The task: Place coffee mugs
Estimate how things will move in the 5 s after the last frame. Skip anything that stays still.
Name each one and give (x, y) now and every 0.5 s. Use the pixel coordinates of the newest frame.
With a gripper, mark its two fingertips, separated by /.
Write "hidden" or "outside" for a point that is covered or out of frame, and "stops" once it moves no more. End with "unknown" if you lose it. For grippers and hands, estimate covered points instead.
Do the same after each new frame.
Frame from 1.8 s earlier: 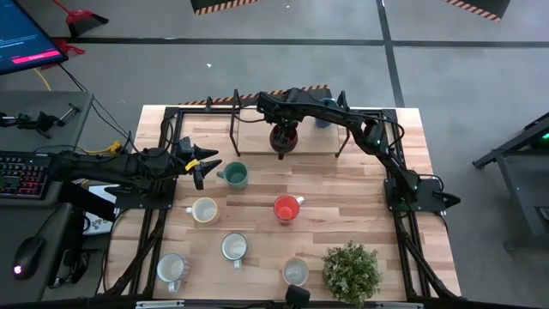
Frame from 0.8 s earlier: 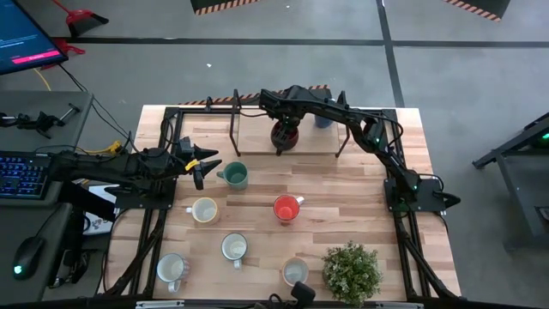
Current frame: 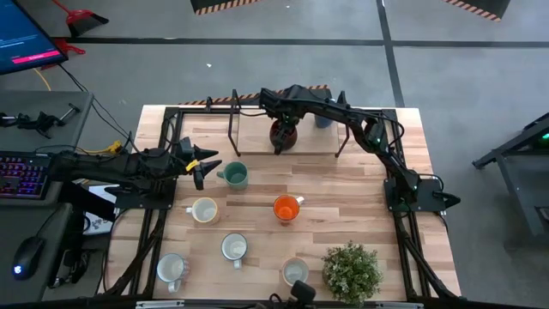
black mug with red interior: (283, 136) (283, 136) (283, 136) (283, 136) (283, 136) (283, 136) (283, 136) (284, 135) (285, 130) (286, 125) (287, 121)
robot's right gripper: (288, 126)/(289, 123) (290, 118)/(292, 115) (296, 133)/(297, 131) (293, 143)/(293, 142) (289, 149)/(289, 149) (287, 149)/(287, 149) (285, 148)/(285, 148) (282, 146)/(282, 145) (280, 139)/(280, 139) (281, 133)/(281, 133) (283, 129)/(283, 129)

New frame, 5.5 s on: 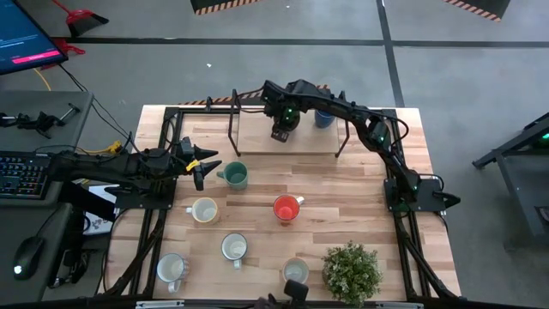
black mug with red interior: (287, 118) (287, 117) (287, 117) (286, 116) (285, 116) (283, 116) (281, 116) (280, 116) (278, 116) (275, 117) (271, 117)
robot's right gripper: (283, 126)/(283, 126) (283, 124)/(283, 124) (290, 134)/(290, 134) (306, 118)/(306, 118) (304, 113)/(304, 113) (301, 110)/(301, 110) (295, 113)/(295, 113) (300, 112)/(300, 112) (294, 111)/(294, 111) (287, 117)/(287, 117) (291, 114)/(291, 114)

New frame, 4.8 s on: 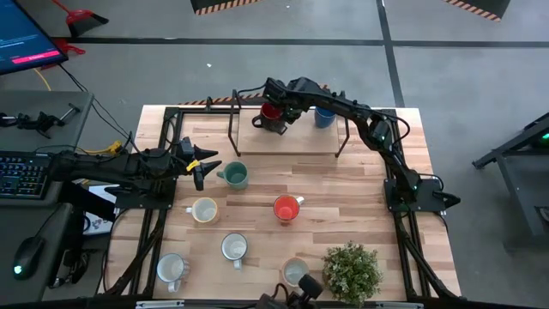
black mug with red interior: (271, 117) (271, 117) (266, 117) (265, 117) (264, 117) (262, 117) (260, 117) (258, 117) (256, 117) stops
robot's right gripper: (290, 117)/(290, 117) (288, 114)/(288, 114) (280, 116)/(280, 116) (277, 117)/(277, 117) (282, 115)/(282, 115) (280, 120)/(280, 120) (275, 121)/(275, 121) (272, 122)/(272, 122) (271, 123)/(271, 123) (268, 123)/(268, 123) (266, 122)/(266, 122)

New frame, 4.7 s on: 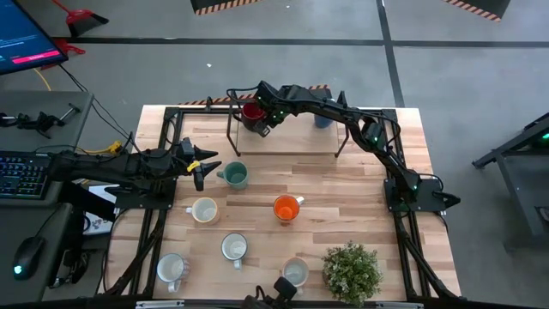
robot's left gripper: (218, 154)/(221, 162) (218, 154)/(221, 162) (218, 154)/(221, 162) (218, 154)/(221, 162) (218, 154)/(221, 162) (218, 154)/(221, 162) (218, 154)/(221, 162) (219, 153)/(221, 161) (219, 153)/(221, 161) (215, 137)/(217, 145) (215, 139)/(216, 147)
robot's right gripper: (267, 122)/(267, 122) (265, 122)/(265, 122) (263, 122)/(263, 122) (262, 121)/(262, 121) (278, 129)/(278, 129) (295, 125)/(295, 125) (307, 136)/(307, 136) (334, 156)/(334, 156) (362, 187)/(362, 187) (353, 191)/(354, 190) (348, 190)/(348, 188)

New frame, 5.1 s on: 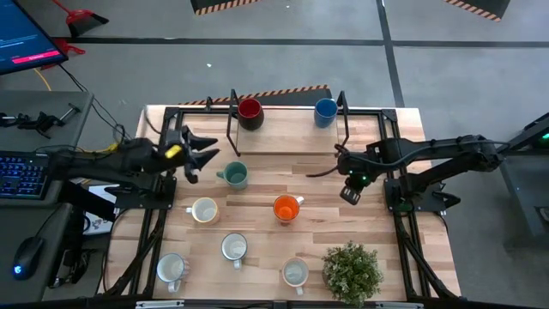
green mug: (235, 175) (235, 175) (235, 175) (235, 175) (235, 175) (235, 175) (236, 175) (251, 154) (255, 138) (250, 135) (247, 136)
robot's left gripper: (219, 141)/(221, 150) (233, 159)/(236, 173) (238, 176)/(241, 189) (237, 178)/(241, 191) (241, 181)/(244, 193) (243, 185)/(244, 188) (245, 187)/(245, 188) (268, 166)/(268, 166) (265, 143)/(265, 143) (264, 145)/(264, 145) (255, 144)/(255, 144)
robot's right gripper: (347, 187)/(348, 186) (346, 185)/(348, 182) (346, 181)/(348, 177) (345, 181)/(347, 178) (345, 181)/(347, 177) (343, 181)/(344, 177) stops

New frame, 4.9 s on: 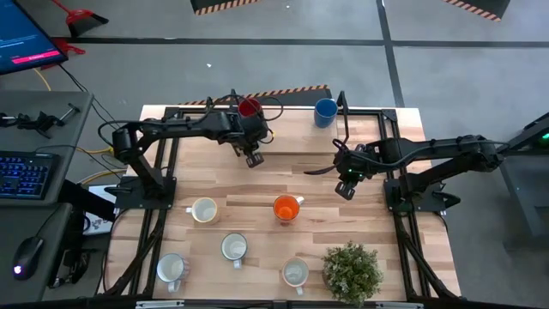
robot's left gripper: (255, 145)/(255, 146) (253, 147)/(253, 147) (253, 145)/(253, 146) (253, 146)/(253, 146) (252, 147)/(252, 147) (252, 147)/(253, 148) (252, 146)/(253, 148) (253, 137)/(255, 141) (259, 129)/(261, 133) (231, 167)/(232, 172) (203, 187)/(203, 192)

